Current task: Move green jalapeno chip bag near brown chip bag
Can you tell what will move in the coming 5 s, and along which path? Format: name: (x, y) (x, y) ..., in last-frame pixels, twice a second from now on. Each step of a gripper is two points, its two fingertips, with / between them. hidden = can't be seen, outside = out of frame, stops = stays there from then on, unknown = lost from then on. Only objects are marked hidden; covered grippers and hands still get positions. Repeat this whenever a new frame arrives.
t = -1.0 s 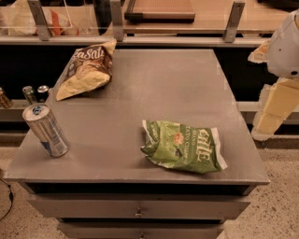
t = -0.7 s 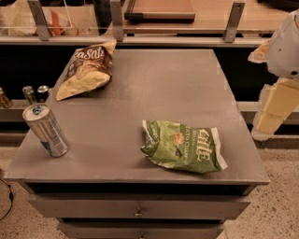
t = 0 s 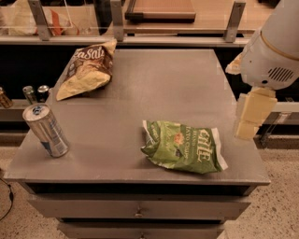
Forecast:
green jalapeno chip bag: (184, 147) (184, 147) (184, 147) (183, 146) (180, 143) (181, 135) (187, 117) (189, 104) (184, 100) (164, 83) (145, 62)
robot gripper: (243, 137)/(227, 70) (226, 146)/(212, 86) (210, 155)/(198, 102) (198, 160)/(189, 115) (195, 157)/(188, 122) (194, 148)/(190, 123) (199, 127)/(197, 111) (201, 112)/(199, 102) (196, 109)/(194, 99) (175, 90)/(174, 81) (155, 69)/(154, 61)

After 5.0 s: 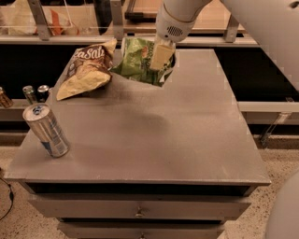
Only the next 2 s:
green jalapeno chip bag: (145, 62) (137, 53) (135, 51) (138, 54) (140, 63)
robot gripper: (155, 69)/(154, 61) (145, 62)/(145, 54) (142, 60)/(142, 52) (143, 61)/(142, 53) (144, 62)/(140, 52)

